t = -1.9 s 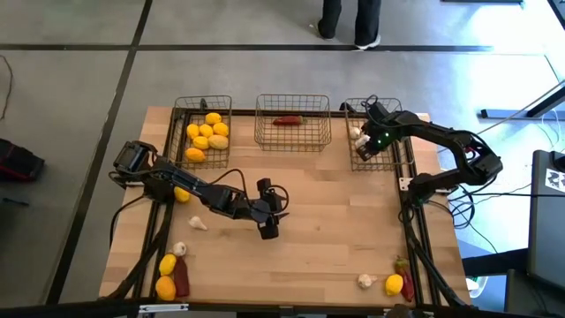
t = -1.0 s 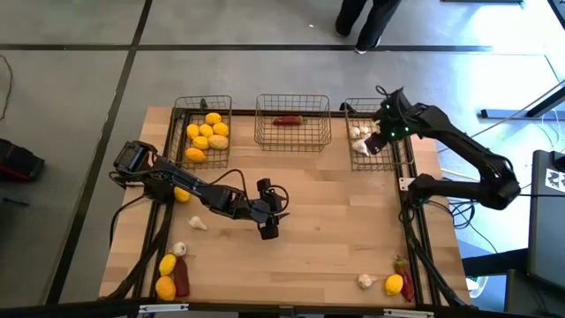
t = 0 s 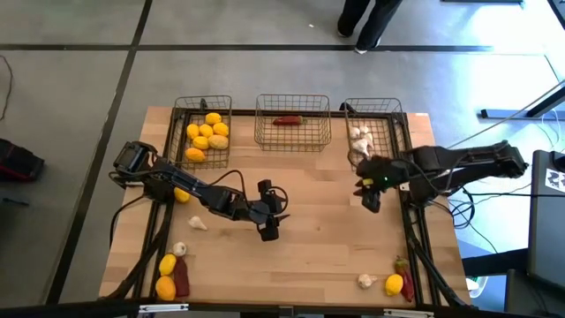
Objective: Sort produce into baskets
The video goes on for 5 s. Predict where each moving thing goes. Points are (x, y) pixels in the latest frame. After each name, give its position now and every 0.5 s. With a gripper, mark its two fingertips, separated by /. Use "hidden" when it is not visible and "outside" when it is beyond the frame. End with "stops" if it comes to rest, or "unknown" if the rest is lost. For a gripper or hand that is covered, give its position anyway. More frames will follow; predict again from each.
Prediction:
white garlic bulb: (366, 281) (366, 281) (366, 281) (366, 281) (366, 281) (365, 278) (364, 271) (361, 231) (366, 179) (368, 153) (366, 144)
robot's left gripper: (288, 202)/(289, 215) (288, 202)/(289, 215) (288, 202)/(289, 215) (288, 202)/(290, 215) (288, 202)/(290, 215) (288, 202)/(290, 215) (288, 202)/(290, 215) (289, 202)/(290, 215) (285, 197)/(286, 210) (282, 183)/(285, 196) (282, 183)/(285, 196)
robot's right gripper: (354, 194)/(356, 187) (358, 221)/(359, 212) (366, 242)/(367, 234) (380, 269)/(379, 252) (377, 285)/(374, 270) (372, 281)/(370, 272) (372, 275)/(372, 274) (368, 238)/(368, 238) (365, 186)/(365, 186) (372, 147)/(372, 147) (370, 135)/(370, 135)

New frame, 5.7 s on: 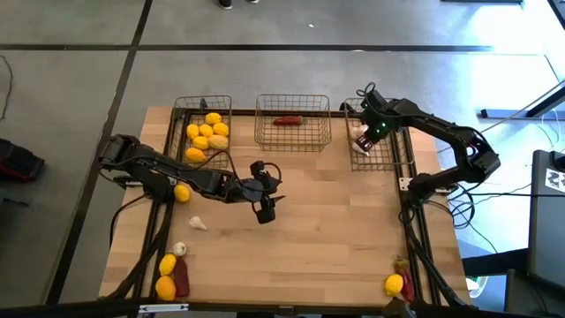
white garlic bulb: (197, 223) (197, 223) (197, 223) (197, 223) (197, 223) hidden hidden hidden hidden (260, 223) (272, 211)
robot's left gripper: (282, 183)/(285, 196) (282, 183)/(285, 196) (283, 183)/(285, 196) (273, 185)/(276, 199) (237, 203)/(238, 216) (206, 215)/(209, 227) (194, 216)/(197, 228) (195, 219)/(197, 229) (208, 224)/(209, 231) (257, 223)/(257, 231) (272, 207)/(273, 214)
robot's right gripper: (370, 139)/(373, 136) (368, 136)/(374, 130) (356, 124)/(361, 117) (342, 151)/(345, 142) (337, 173)/(337, 163) (333, 176)/(334, 166) (330, 178)/(331, 169) (330, 178)/(331, 169) (331, 189)/(331, 179) (321, 206)/(319, 195) (300, 214)/(298, 203)

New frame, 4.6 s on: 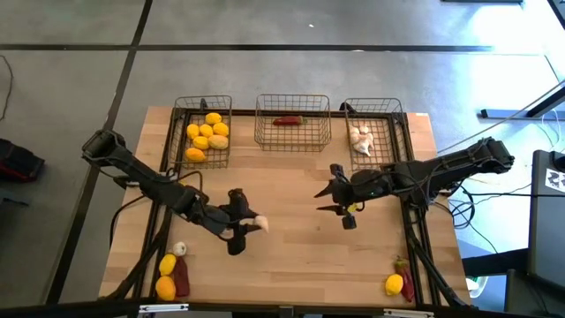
white garlic bulb: (260, 223) (275, 208) (277, 208) (288, 197) (300, 183) (313, 170) (344, 149) (360, 145) hidden hidden (376, 131)
robot's left gripper: (262, 219)/(263, 227) (275, 205)/(277, 212) (281, 205)/(282, 212) stops
robot's right gripper: (317, 209)/(315, 198) (294, 216)/(292, 204) (282, 217)/(281, 206) (282, 211)/(282, 210) (285, 205)/(285, 204) (314, 174)/(315, 173) (349, 141)/(349, 140) (366, 126)/(367, 125) (370, 124)/(371, 124) stops

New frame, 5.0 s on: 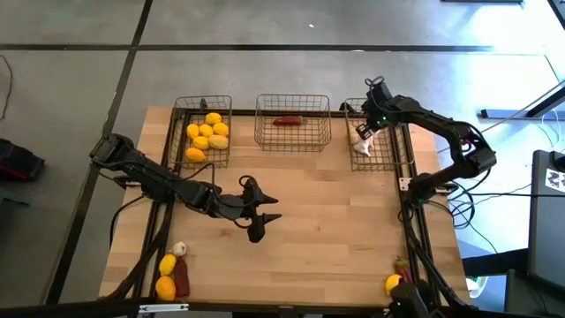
robot's left gripper: (278, 202)/(281, 216) (278, 202)/(281, 216) (278, 202)/(281, 216) (267, 202)/(271, 215) (241, 198)/(243, 212) (240, 195)/(243, 208) (224, 194)/(226, 209) (202, 188)/(204, 203) (188, 189)/(188, 204) (178, 191)/(178, 205) (178, 191)/(175, 202)
robot's right gripper: (371, 124)/(372, 124) (370, 126)/(372, 125) (369, 120)/(373, 116) (353, 139)/(355, 134) (352, 171)/(353, 164) stops

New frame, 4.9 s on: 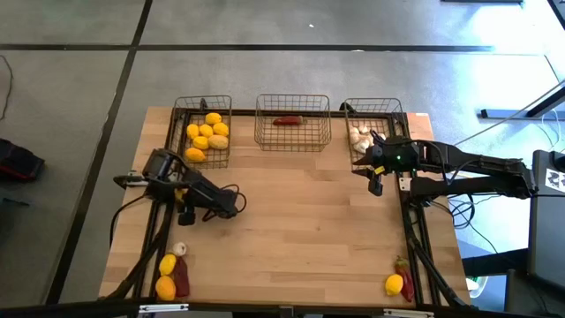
robot's left gripper: (177, 190)/(175, 202) (189, 194)/(185, 205) (209, 201)/(208, 212) (211, 204)/(212, 215) (222, 204)/(224, 216) (219, 200)/(222, 217) (219, 203)/(222, 226) (219, 203)/(218, 226) (217, 205)/(213, 228) (217, 205)/(210, 225) (218, 206)/(212, 219)

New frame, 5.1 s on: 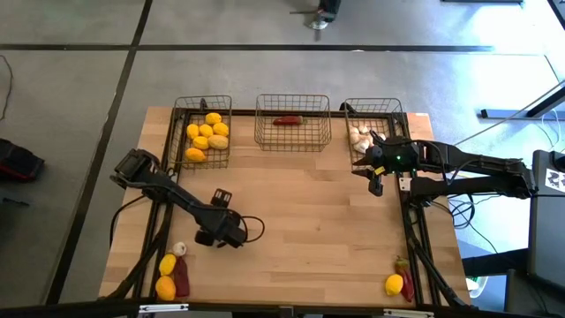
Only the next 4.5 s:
yellow lemon: hidden hidden hidden hidden (217, 168) (216, 153) (215, 133) (215, 123) (217, 125) (219, 126)
robot's left gripper: (218, 207)/(213, 219) (217, 208)/(215, 219) (221, 204)/(221, 215) (223, 191)/(227, 202) (216, 170)/(223, 179) (206, 144)/(216, 149) (191, 123)/(202, 127) (193, 122)/(203, 126) (195, 126)/(205, 131) (195, 130)/(204, 136)

